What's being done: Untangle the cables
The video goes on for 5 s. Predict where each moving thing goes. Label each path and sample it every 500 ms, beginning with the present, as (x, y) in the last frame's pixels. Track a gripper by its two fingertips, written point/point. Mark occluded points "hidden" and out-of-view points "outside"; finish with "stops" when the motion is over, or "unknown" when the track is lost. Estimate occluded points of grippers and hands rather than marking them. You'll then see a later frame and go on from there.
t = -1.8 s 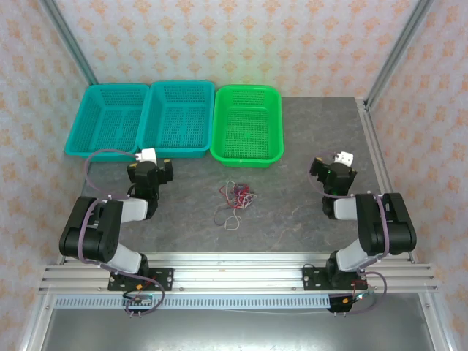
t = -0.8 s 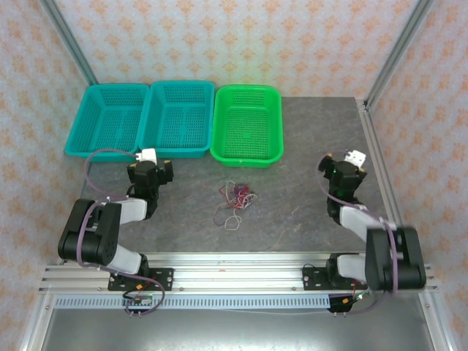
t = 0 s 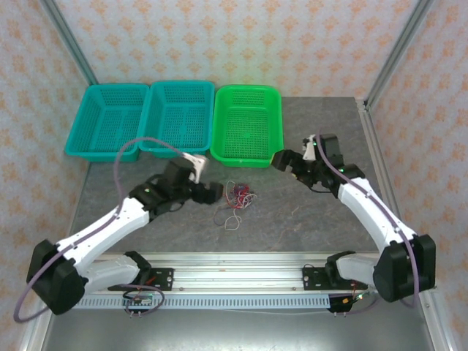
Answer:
black cable: (229, 205) (229, 205) (230, 203) (247, 195) (238, 193) (229, 192) (219, 190) (221, 191) (223, 197) (222, 200) (216, 200)
purple cable: (240, 192) (240, 192) (240, 192) (278, 189) hidden hidden hidden hidden hidden hidden hidden
red cable: (237, 196) (237, 196) (237, 197) (272, 191) (273, 188) (275, 185) (276, 183) stops
white cable: (237, 205) (237, 205) (237, 205) (268, 187) (270, 187) (272, 187) (274, 186) (274, 186) (267, 183) (262, 186) (266, 179)
robot's left gripper: (196, 180)/(220, 186) (208, 213)/(220, 217) (221, 216)/(221, 216) (208, 199)/(208, 199) (198, 201)/(198, 201) (190, 195)/(190, 195) (164, 188)/(164, 188) (159, 199)/(160, 198) (186, 187)/(200, 190) (228, 185)/(240, 195) (230, 177)/(230, 177)
robot's right gripper: (275, 161)/(293, 172) (250, 184)/(269, 195) (239, 196)/(248, 200) (282, 192)/(282, 192) (295, 184)/(310, 195) (262, 201)/(278, 186) (269, 188)/(272, 185) (284, 179)/(285, 179) (270, 175)/(271, 174) (259, 175)/(260, 175) (268, 169)/(269, 169)

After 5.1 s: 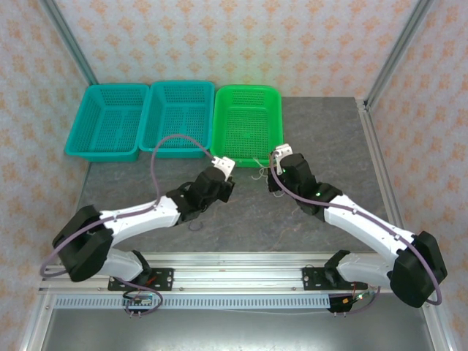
black cable: (214, 200) (192, 204) (191, 207) (228, 110) (252, 99) (249, 120) (243, 118) stops
purple cable: hidden (311, 184) (325, 192) (327, 191) (327, 191) (327, 191) (327, 191) (317, 190) (289, 203) (260, 215) (254, 218)
red cable: (280, 183) (311, 184) (324, 193) (328, 192) (328, 192) (328, 192) (328, 192) (316, 184) (287, 200) (259, 216) (253, 219)
white cable: (268, 177) (305, 174) (327, 195) (331, 192) (331, 192) (331, 192) (331, 192) (318, 184) (287, 197) (256, 209) (251, 213)
robot's left gripper: (227, 175)/(227, 175) (178, 171)/(178, 171) (174, 175)/(174, 175) (188, 91)/(188, 91) (236, 61)/(236, 61) (234, 99)/(244, 99) (218, 90)/(233, 92) (214, 139)/(228, 144) (217, 150)/(230, 154) (216, 163)/(229, 166) (242, 194)/(249, 197)
robot's right gripper: (273, 167)/(273, 167) (318, 164)/(322, 166) (325, 173)/(327, 175) (320, 145)/(326, 150) (321, 140)/(331, 149) (323, 149)/(336, 159) (336, 176)/(348, 190) (326, 188)/(326, 188) (280, 194)/(280, 194) (254, 200)/(266, 198) (302, 174)/(318, 180)

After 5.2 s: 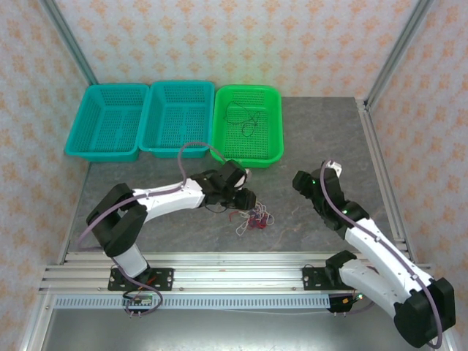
purple cable: (254, 218) (254, 218) (254, 218) (254, 218) (254, 218) (254, 218) (257, 216) (271, 206) (273, 200) (266, 199) (263, 199)
red cable: (253, 219) (253, 220) (254, 220) (254, 220) (255, 220) (255, 221) (260, 220) (284, 213) (296, 217) (295, 216) (290, 211)
white cable: (252, 214) (252, 215) (253, 216) (254, 216) (254, 217) (254, 217) (258, 216) (279, 205) (288, 211) (284, 214) (280, 211)
robot's left gripper: (246, 203)/(254, 203) (252, 208)/(259, 206) (256, 206)/(258, 205) (252, 210)/(257, 208) (256, 209)/(260, 207) (257, 212)/(257, 212) (257, 211)/(257, 211) (244, 196)/(244, 196) (230, 194)/(230, 194) (223, 194)/(223, 194) (191, 186)/(191, 186)
robot's right gripper: (301, 175)/(317, 183) (299, 177)/(314, 185) (295, 180)/(311, 187) (291, 183)/(306, 190) (291, 184)/(306, 191) (274, 191)/(290, 197) (260, 209)/(269, 212) (291, 204)/(291, 204) (297, 198)/(308, 204) (269, 198)/(288, 196) (288, 198)/(300, 200)

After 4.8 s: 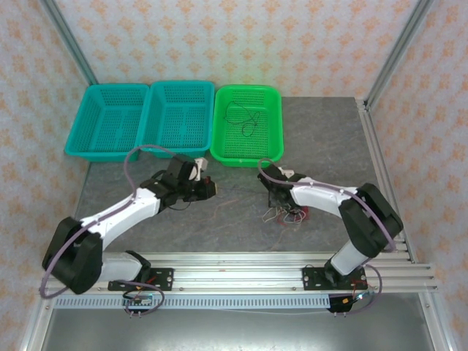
purple cable: (265, 197) (260, 203) (256, 208) (257, 209) (258, 209) (256, 198) (244, 185) (230, 196) (230, 200) (230, 202) (227, 204)
red cable: (295, 215) (282, 206) (270, 197) (273, 192) (276, 187) (290, 188) (314, 192) (319, 195) (310, 198) (304, 197) (295, 195)
white cable: (284, 214) (276, 207) (268, 201) (271, 197) (275, 192) (289, 190) (312, 188) (316, 190) (307, 198) (302, 198) (295, 197)
robot's left gripper: (215, 189)/(215, 189) (189, 198)/(190, 198) (199, 180)/(211, 183) (248, 187)/(258, 199) (266, 187)/(268, 189) (247, 174)/(247, 174) (200, 174)/(200, 174) (185, 180)/(185, 180) (194, 194)/(210, 195) (259, 187)/(269, 205) (274, 197)/(281, 206)
robot's right gripper: (278, 200)/(292, 200) (290, 195)/(290, 195) (274, 178)/(274, 178) (269, 174)/(269, 174) (266, 171)/(266, 171) (297, 175)/(303, 177) (326, 189)/(331, 196) (335, 187)/(336, 189) (315, 182)/(315, 182) (308, 180)/(308, 180) (308, 180)/(308, 180)

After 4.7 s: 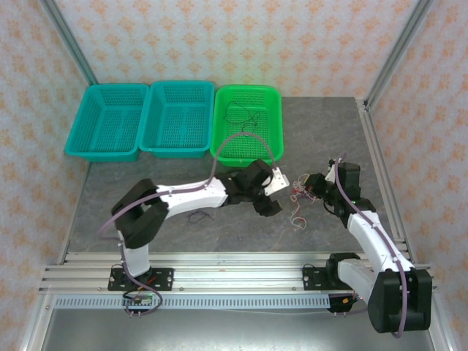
purple cable: (230, 203) (226, 205) (222, 206) (219, 207) (219, 207) (219, 208) (205, 205) (205, 151) (216, 65) (233, 108) (237, 125)
red cable: (301, 196) (291, 195) (281, 194) (273, 192) (267, 190) (273, 178) (302, 187) (313, 195) stops
white cable: (301, 197) (292, 197) (284, 196) (275, 197) (268, 198) (273, 190) (297, 193) (307, 198) stops
robot's left gripper: (269, 187)/(279, 206) (273, 195)/(273, 195) (277, 179)/(277, 179) (274, 183)/(274, 183) (259, 181)/(259, 182) (260, 187)/(260, 187) (220, 166)/(221, 166) (215, 137)/(215, 137) (222, 35)/(222, 35) outside (242, 74)/(242, 74)
robot's right gripper: (308, 180)/(308, 180) (309, 181)/(309, 181) (298, 189)/(300, 190) (287, 179)/(302, 182) (263, 182)/(279, 176) (267, 180)/(269, 181) (309, 188)/(310, 188) (308, 169)/(319, 181) (316, 156)/(328, 171) (315, 157)/(327, 172) (314, 160)/(326, 175)

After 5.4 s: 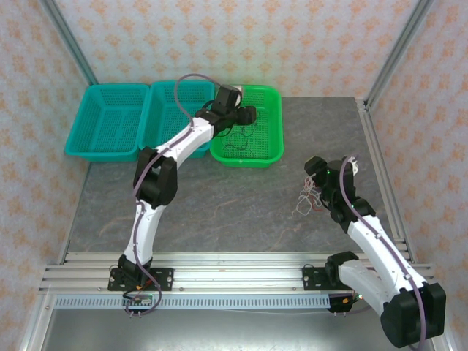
red cable: (314, 195) (314, 195) (314, 195) (286, 197) (268, 199) (262, 200) stops
white cable: (308, 196) (308, 196) (307, 196) (286, 202) (268, 210) (260, 214) (260, 214) (259, 215) stops
robot's left gripper: (237, 113)/(251, 112) (216, 71)/(243, 70) (209, 116)/(236, 120) (198, 134)/(224, 139) (201, 137)/(227, 142) (233, 175)/(248, 178) (244, 193)/(254, 194) (246, 197)/(252, 197) (246, 200)/(249, 200) stops
robot's right gripper: (313, 162)/(325, 177) (322, 170)/(334, 187) (314, 178)/(328, 193) (284, 190)/(284, 190) (256, 193)/(265, 193) (276, 188)/(282, 191) (268, 195)/(271, 196) (264, 196)/(265, 196) (267, 189)/(267, 189) (267, 185)/(272, 186) (262, 195)/(267, 195)

